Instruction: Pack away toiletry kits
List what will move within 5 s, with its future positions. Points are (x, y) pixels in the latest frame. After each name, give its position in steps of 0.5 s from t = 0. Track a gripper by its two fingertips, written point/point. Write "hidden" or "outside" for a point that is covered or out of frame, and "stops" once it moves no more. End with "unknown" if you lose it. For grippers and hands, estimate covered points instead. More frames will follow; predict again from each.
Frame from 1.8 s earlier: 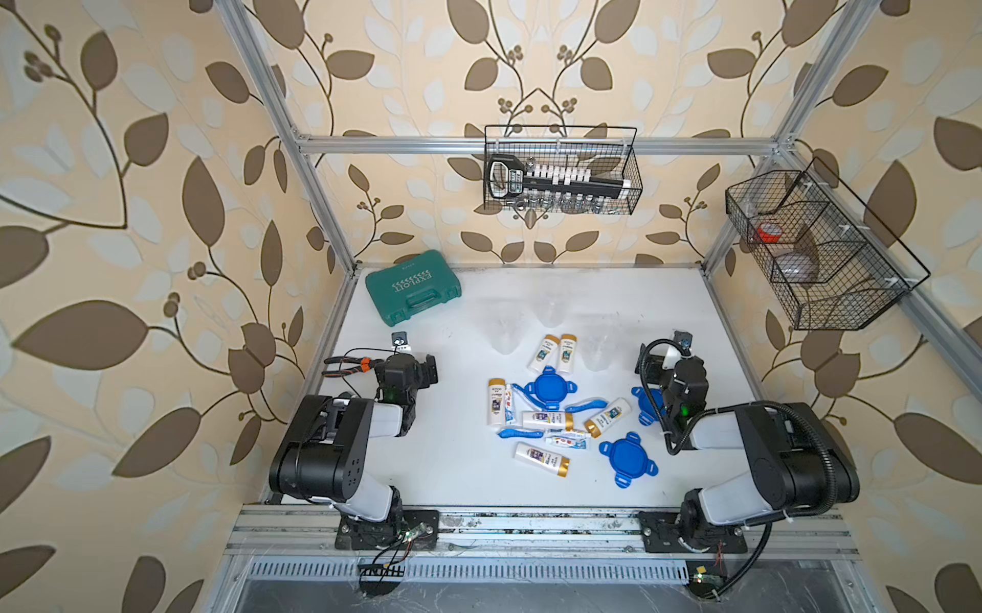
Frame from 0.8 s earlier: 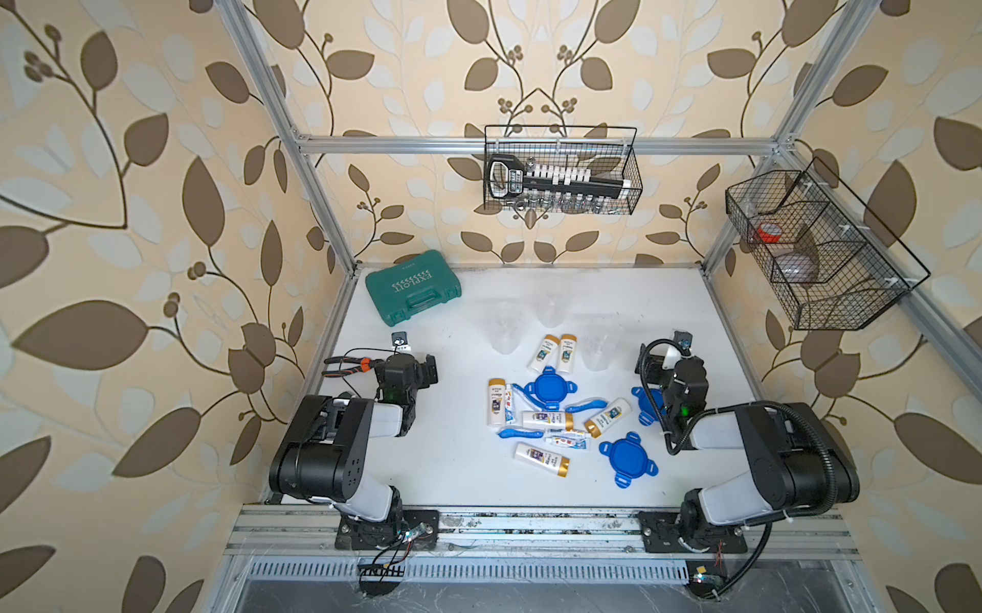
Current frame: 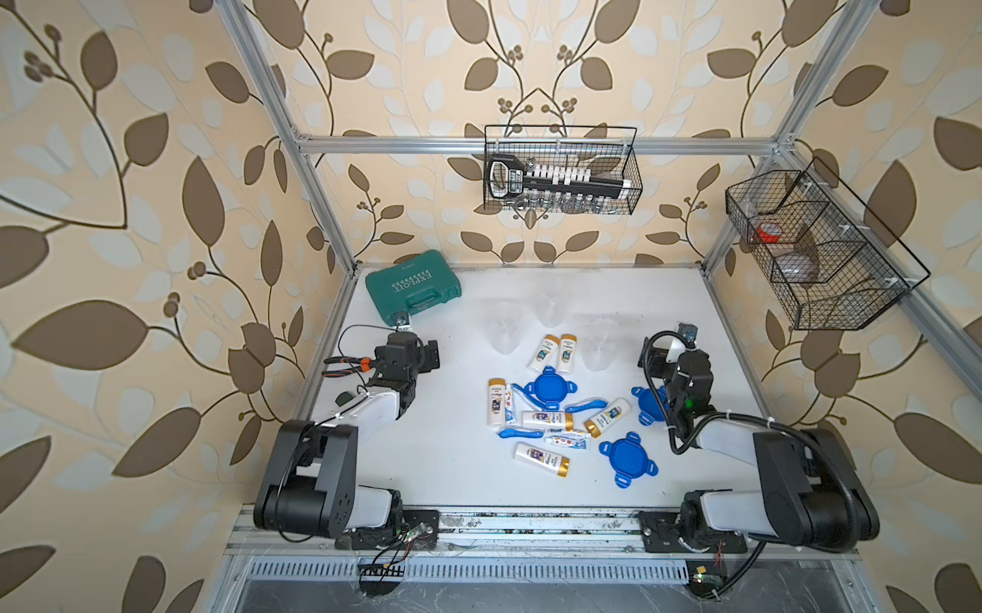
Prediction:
white shampoo bottle with orange cap: (497, 402) (497, 402) hidden hidden hidden (498, 384) (512, 391) (520, 395) (528, 382) (542, 353) (553, 319)
robot's left gripper: (392, 348)/(430, 344) (446, 382)/(484, 378) (462, 414)/(495, 411) (475, 414)/(503, 413) (481, 418)/(496, 419) (489, 401)/(504, 404) (502, 414)/(517, 419) (512, 412)/(526, 418) (511, 403)/(526, 408) (468, 373)/(507, 369) (468, 323)/(498, 313)
robot's right gripper: (647, 339)/(686, 345) (635, 313)/(675, 322) (589, 357)/(625, 355) (580, 352)/(614, 348) (576, 351)/(608, 348) (555, 363)/(582, 364) (526, 371)/(544, 376) (519, 374)/(531, 379) (522, 373)/(526, 375) (542, 320)/(546, 321) (555, 303)/(561, 301)

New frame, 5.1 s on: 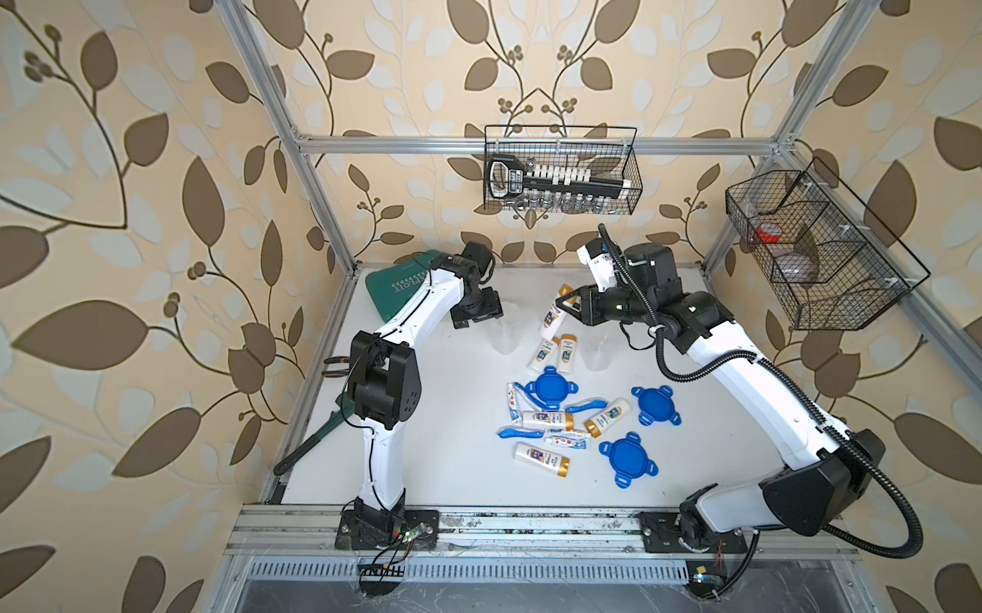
white shampoo bottle with orange cap: (555, 313) (556, 314) (557, 315) (554, 317) (542, 323) (489, 352) (480, 366) (482, 384) (487, 393) stops
clear plastic container: (503, 329) (496, 349) (489, 369) (483, 386) (480, 391) stops
robot's left gripper: (470, 324)/(497, 316) (484, 330)/(496, 328) (479, 351)/(482, 351) (462, 383)/(467, 383) (454, 383)/(475, 382) (414, 399)/(450, 382) (415, 407)/(454, 387) (412, 402)/(451, 383) (415, 372)/(455, 357) (507, 336)/(542, 342) (521, 343)/(548, 351)
robot's right gripper: (558, 302)/(564, 300) (561, 303)/(568, 302) (570, 303)/(577, 301) (556, 309)/(563, 306) (542, 317)/(548, 313) (491, 345)/(496, 339) (477, 360)/(482, 354) (473, 375)/(481, 364) (476, 369)/(490, 352) (574, 331)/(606, 323) (584, 346)/(618, 342)

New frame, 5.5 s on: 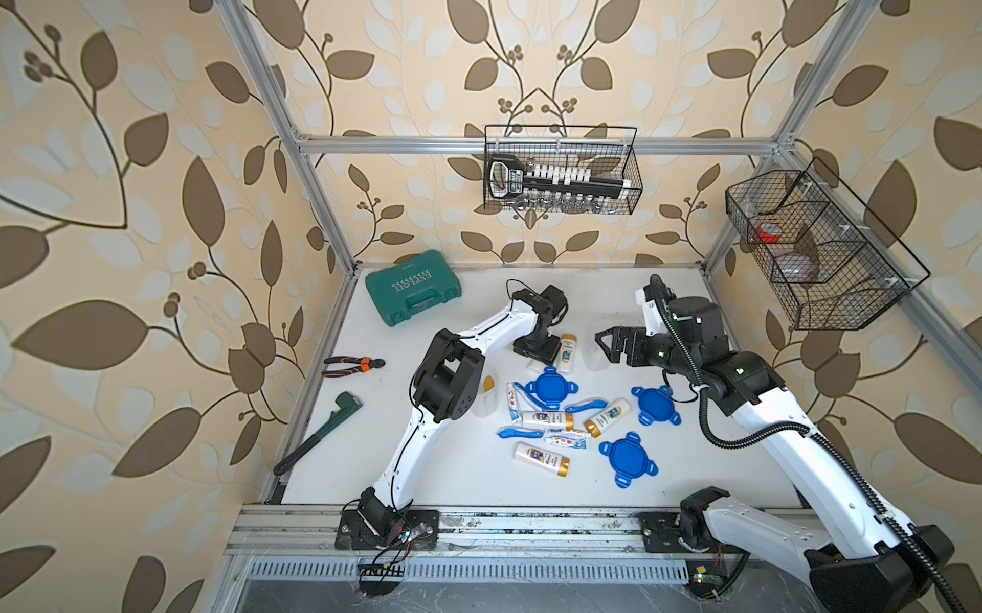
white shampoo bottle with orange cap: (542, 356) (542, 356) hidden (545, 349) (540, 356) (535, 359) (511, 354) (482, 354) (476, 364) (478, 382) (479, 397)
robot's left gripper: (530, 355)/(551, 363) (535, 360)/(548, 365) (529, 365)/(541, 370) (535, 355)/(549, 361) (526, 375)/(539, 382) (520, 380)/(533, 387) (453, 363)/(492, 363) (409, 386)/(448, 366) stops
robot's right gripper: (597, 337)/(632, 337) (601, 334)/(636, 335) (602, 334)/(638, 335) (586, 332)/(613, 340) (541, 353)/(556, 360) (529, 355)/(532, 357) (512, 327)/(517, 327) (470, 350)/(475, 346) (471, 355)/(477, 350) (468, 371)/(475, 365) (466, 378)/(482, 363)

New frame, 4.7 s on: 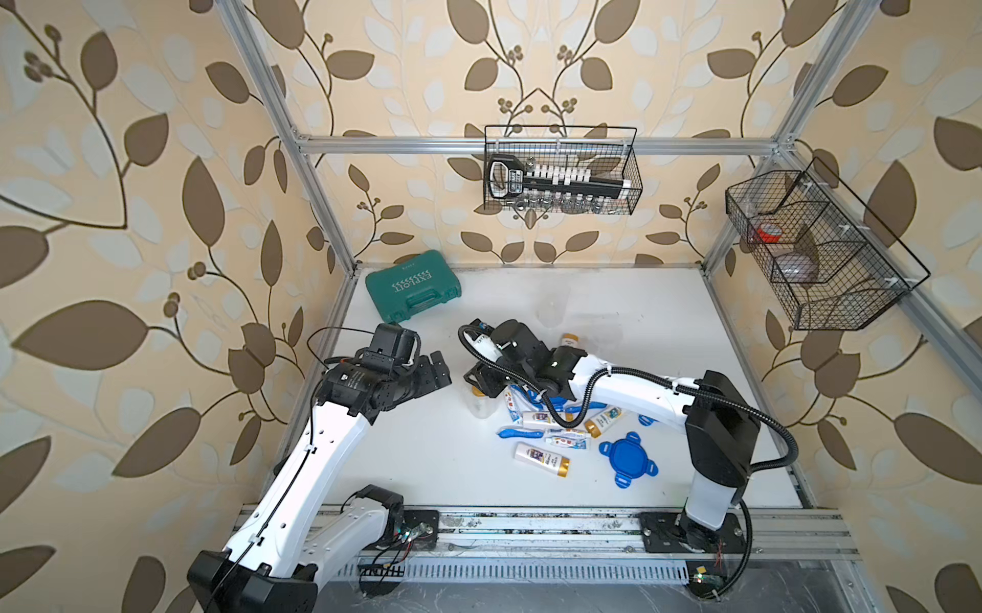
blue toothbrush: (520, 434) (520, 434) (520, 434) (520, 434) (520, 434) (524, 426) (527, 423) (530, 422) (532, 419) (529, 414) (522, 401)
blue toothbrush: (528, 398) (528, 398) (528, 398) (528, 398) hidden hidden hidden (528, 380) stops
robot's left gripper: (407, 388)/(447, 371) (410, 394)/(451, 380) (424, 398)/(463, 385) (424, 409)/(462, 394) (424, 409)/(463, 393) (423, 408)/(462, 393) (423, 407)/(462, 392) (423, 405)/(462, 391) (422, 397)/(462, 384) (464, 391)/(500, 385) (506, 385)/(530, 379)
robot's right gripper: (466, 377)/(477, 367) (479, 364)/(499, 343) (532, 410)/(550, 396) (519, 436)/(532, 422) (517, 435)/(531, 423) (522, 429)/(536, 418) (530, 427)/(542, 418) (531, 430)/(541, 422) (538, 433)/(543, 429) (533, 426)/(537, 422) (520, 409)/(524, 404)

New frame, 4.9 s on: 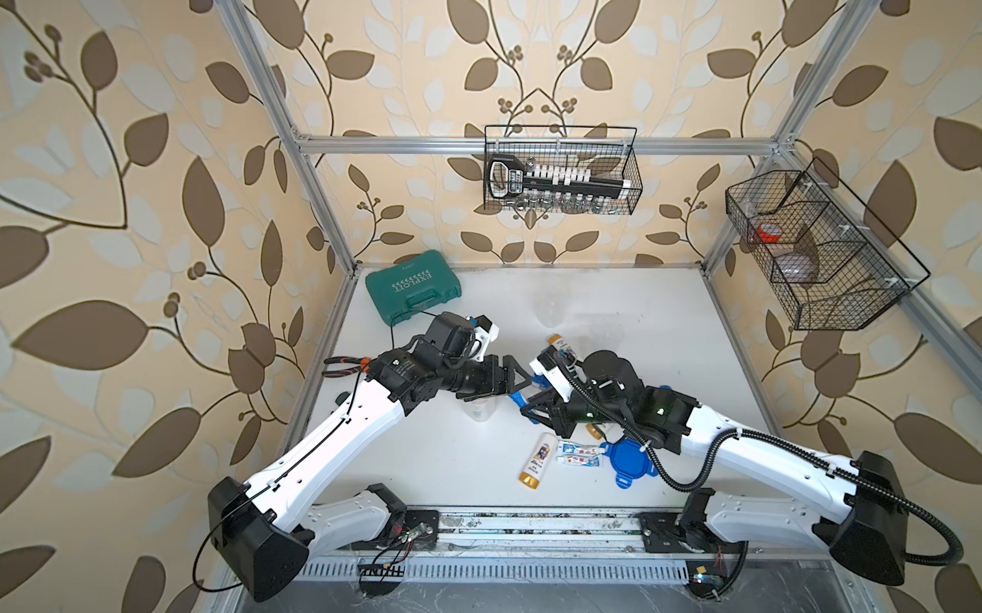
blue toothbrush: (523, 405) (519, 388) (482, 385) hidden hidden hidden hidden hidden hidden hidden hidden
robot's left gripper: (500, 386)/(530, 380) (519, 377)/(527, 375) (482, 368)/(488, 368) (469, 351)/(476, 353) (473, 358)/(480, 359) (467, 362)/(485, 364) (447, 368)/(477, 368) (439, 371)/(472, 370) (459, 376)/(499, 372) (501, 370)/(527, 362) (513, 373)/(519, 371)
robot's right gripper: (522, 410)/(526, 406) (519, 398)/(522, 395) (517, 389)/(533, 377) (520, 403)/(538, 395) (515, 406)/(532, 398) (511, 401)/(528, 393) (509, 402)/(523, 393) (519, 401)/(521, 399) (533, 397)/(535, 395) (520, 398)/(522, 396) (509, 394)/(511, 391)

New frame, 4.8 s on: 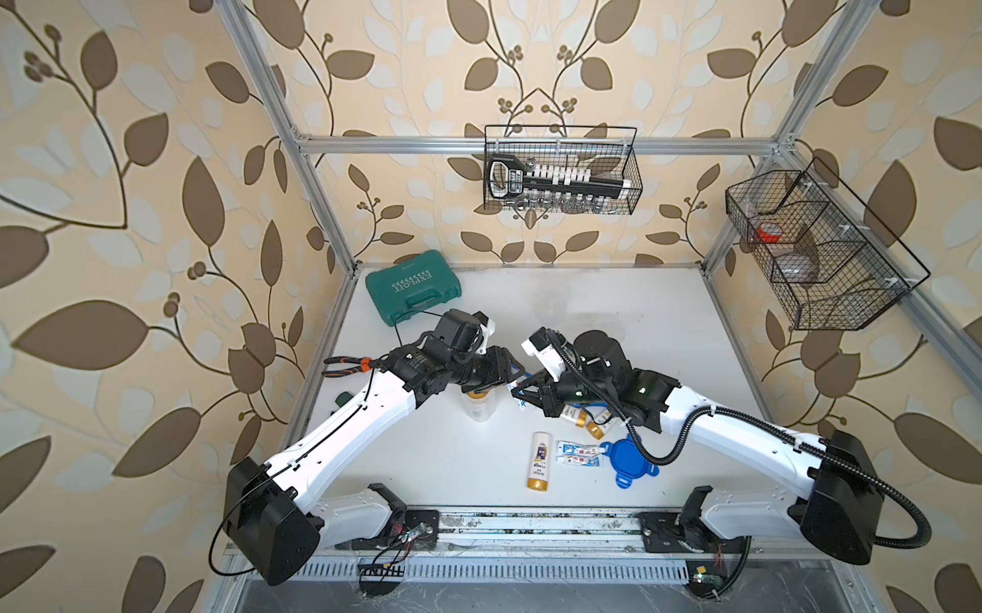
small toothpaste tube: (519, 388) (493, 392) (486, 388) (480, 387) hidden hidden hidden hidden hidden hidden (479, 394)
robot's left gripper: (506, 377)/(524, 370) (497, 375)/(498, 375) (475, 355)/(476, 355) (477, 360)/(483, 361) (456, 363)/(484, 366) (454, 379)/(490, 379) (454, 381)/(495, 381) (452, 390)/(493, 384) (444, 392)/(483, 381) (441, 390)/(480, 378) (442, 384)/(481, 370)
robot's right gripper: (513, 393)/(514, 391) (508, 395)/(523, 381) (549, 407)/(569, 398) (555, 418)/(576, 409) (559, 423)/(580, 414) (575, 436)/(596, 427) (550, 409)/(569, 402) (526, 382)/(545, 375) (520, 382)/(536, 374) (525, 380)/(534, 376) (529, 391)/(535, 387)

